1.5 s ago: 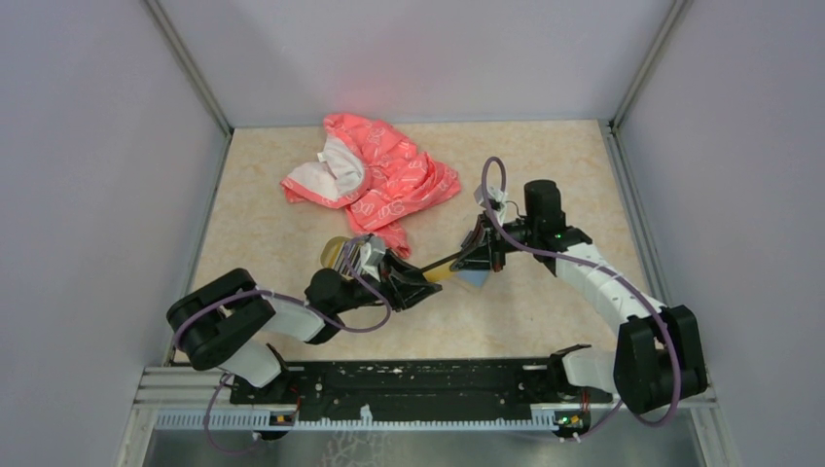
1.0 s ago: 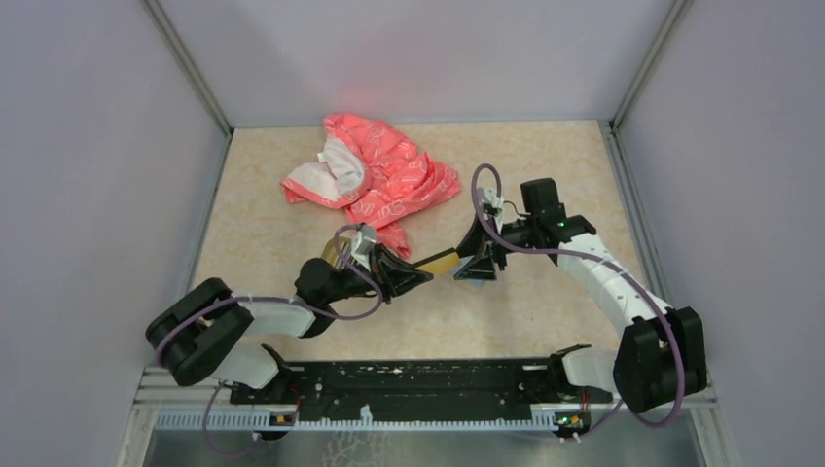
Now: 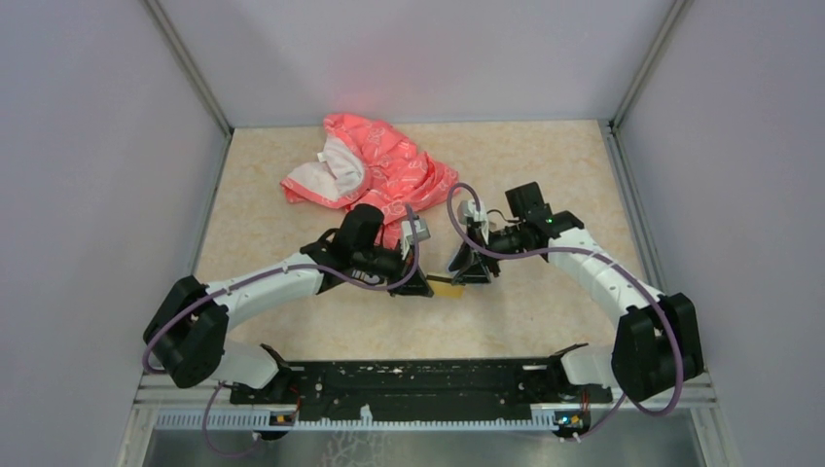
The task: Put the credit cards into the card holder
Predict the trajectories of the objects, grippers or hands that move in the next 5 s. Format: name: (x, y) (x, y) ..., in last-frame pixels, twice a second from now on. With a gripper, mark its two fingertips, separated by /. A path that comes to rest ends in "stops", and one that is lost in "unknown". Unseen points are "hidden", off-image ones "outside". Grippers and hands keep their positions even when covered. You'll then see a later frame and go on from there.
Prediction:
yellow credit card with black stripe: (446, 286) (447, 274) (449, 261) (447, 250) (447, 250) (446, 252) (440, 264) (437, 279) stops
robot's left gripper: (433, 294)/(433, 294) (433, 290)/(433, 292) (409, 288)/(416, 314) (437, 269)/(446, 289) (451, 260)/(457, 276) (459, 260)/(459, 260) (445, 276)/(445, 276) (439, 293)/(439, 293) (443, 297)/(443, 297) (424, 302)/(427, 324) (437, 286)/(439, 305)
robot's right gripper: (450, 281)/(448, 270) (445, 280)/(445, 280) (454, 255)/(454, 255) (453, 244)/(453, 244) (453, 244)/(453, 244) (452, 245)/(452, 245) (458, 253)/(458, 230) (454, 280)/(451, 260) (444, 279)/(443, 278) stops

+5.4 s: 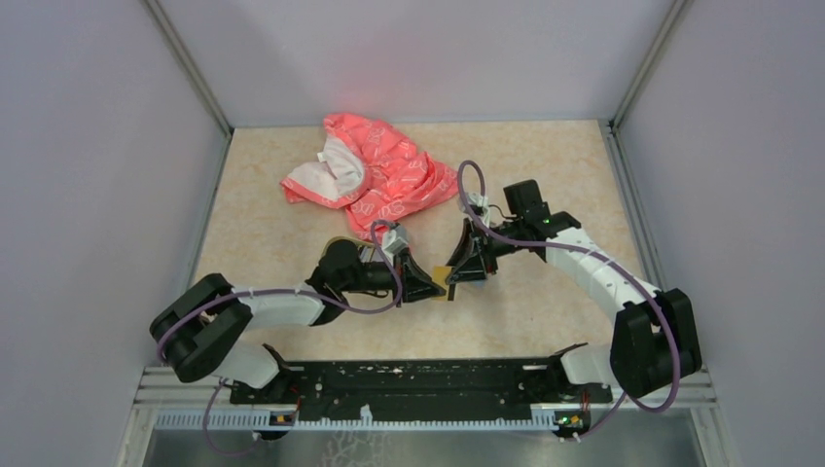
yellow credit card with black stripe: (442, 283) (442, 284) (442, 283) (442, 281) (461, 255) (505, 227) (514, 223) (511, 223) (506, 224) stops
blue and black card holder: (476, 261) (476, 261) (476, 261) (476, 261) (476, 261) (474, 259) (473, 259) (478, 267) (484, 282) stops
robot's left gripper: (446, 292)/(446, 292) (444, 293)/(444, 293) (444, 291)/(444, 291) (445, 291)/(445, 291) (426, 281)/(433, 294) (435, 261)/(451, 268) (451, 229)/(464, 231) (473, 239)/(483, 241) (492, 253)/(500, 257) (460, 232)/(470, 239) (483, 329)/(484, 330)
robot's right gripper: (445, 279)/(443, 272) (446, 279)/(445, 274) (445, 277)/(445, 276) (445, 276)/(445, 275) (463, 249)/(463, 249) (507, 221)/(507, 220) (515, 220)/(516, 220) (513, 220)/(513, 220) (508, 220)/(509, 220) stops

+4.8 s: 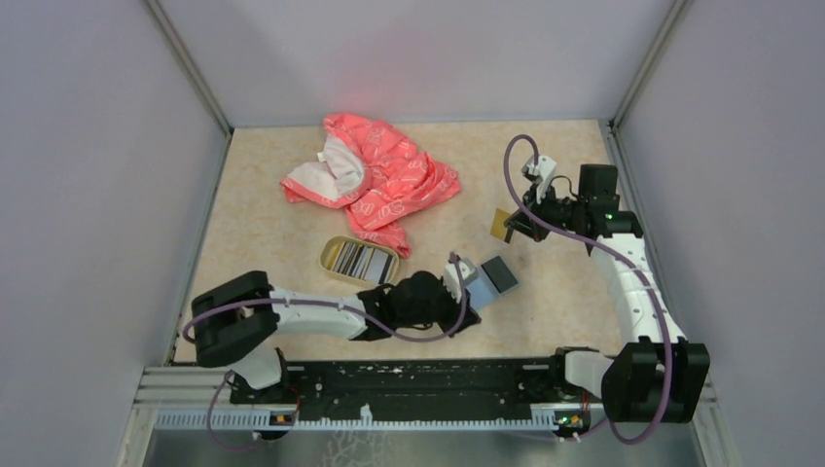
yellow credit card with black stripe: (503, 226) (503, 226) (499, 238) (497, 244) (494, 255) (493, 267) stops
robot's left gripper: (478, 314)/(479, 316) (483, 322)/(485, 324) (466, 300)/(470, 302) (445, 302)/(450, 306) (431, 284)/(456, 302) (437, 287)/(453, 297) (467, 281)/(471, 284) (457, 283)/(459, 284) stops
robot's right gripper: (506, 222)/(506, 221) (506, 221)/(506, 221) (502, 234)/(502, 233) (497, 244)/(497, 244) (496, 253)/(497, 252) (494, 263)/(494, 263) (498, 259)/(499, 259) (497, 265)/(497, 265) stops

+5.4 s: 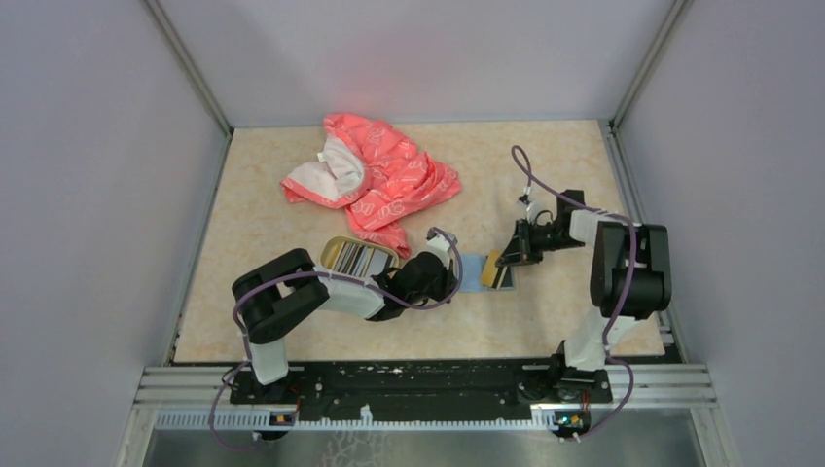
yellow credit card with black stripe: (494, 270) (496, 253) (495, 259) (493, 266) (490, 272) (487, 273) stops
robot's right gripper: (496, 264)/(496, 264) (499, 248)/(499, 248) (499, 254)/(499, 254) (497, 261)/(497, 261) (491, 269)/(491, 269) (489, 270)/(489, 270) (489, 270)/(491, 270) (490, 270)/(491, 270) (487, 270)/(487, 270) stops

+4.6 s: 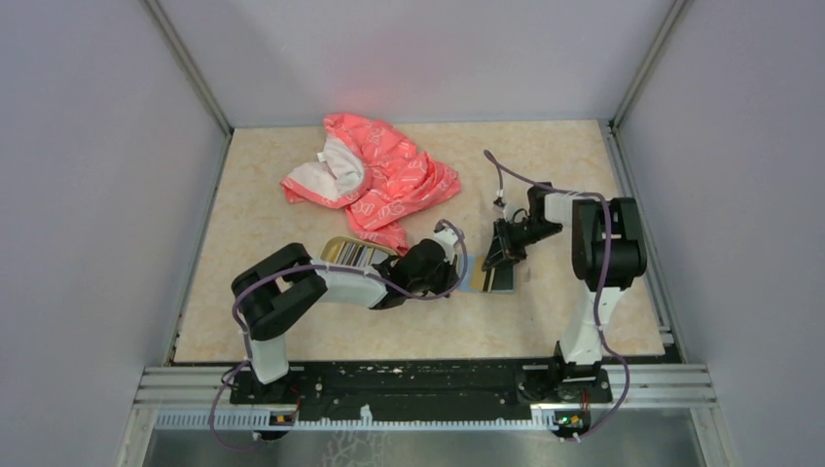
blue and black card holder: (483, 272) (483, 272) (483, 272) (486, 272) (488, 271) (489, 270) (490, 270) (489, 269) (487, 270) (494, 274) (500, 277)
robot's left gripper: (457, 279)/(457, 279) (455, 273)/(457, 273) (495, 275)/(497, 276) (499, 277)/(500, 278) (494, 270)/(494, 270) (487, 269)/(487, 269) (481, 272)/(484, 273) (442, 256)/(452, 260) (448, 256)/(451, 257) (458, 266)/(460, 267) (472, 292)/(473, 293)
robot's right gripper: (483, 270)/(484, 270) (480, 268)/(483, 270) (480, 268)/(483, 270) (480, 268)/(483, 270) (480, 268)/(484, 269) (488, 262)/(493, 263) (496, 249)/(501, 248) (498, 254)/(500, 248) (508, 275)/(508, 271) (513, 279)/(513, 274) (512, 288)/(511, 274)

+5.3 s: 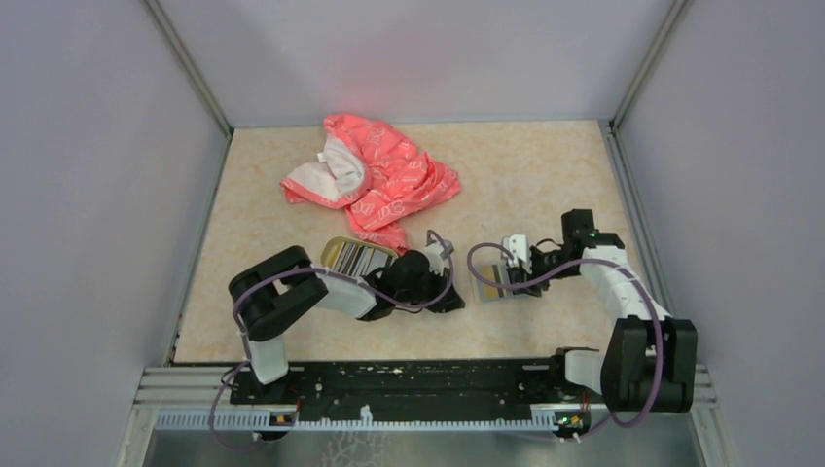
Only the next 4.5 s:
robot's left gripper: (463, 303)/(464, 304) (449, 298)/(451, 299) (450, 296)/(452, 297) (451, 297)/(454, 298) (453, 300)/(455, 301) (459, 295)/(460, 296) (459, 291)/(460, 291) (468, 287)/(468, 287) stops
robot's right gripper: (507, 288)/(507, 271) (488, 305)/(486, 277) (486, 303)/(483, 273) (486, 302)/(485, 265) (486, 295)/(486, 266) (478, 301)/(482, 265) (480, 256)/(499, 233) (503, 271)/(507, 267) (505, 280)/(507, 279) (503, 281)/(504, 281)

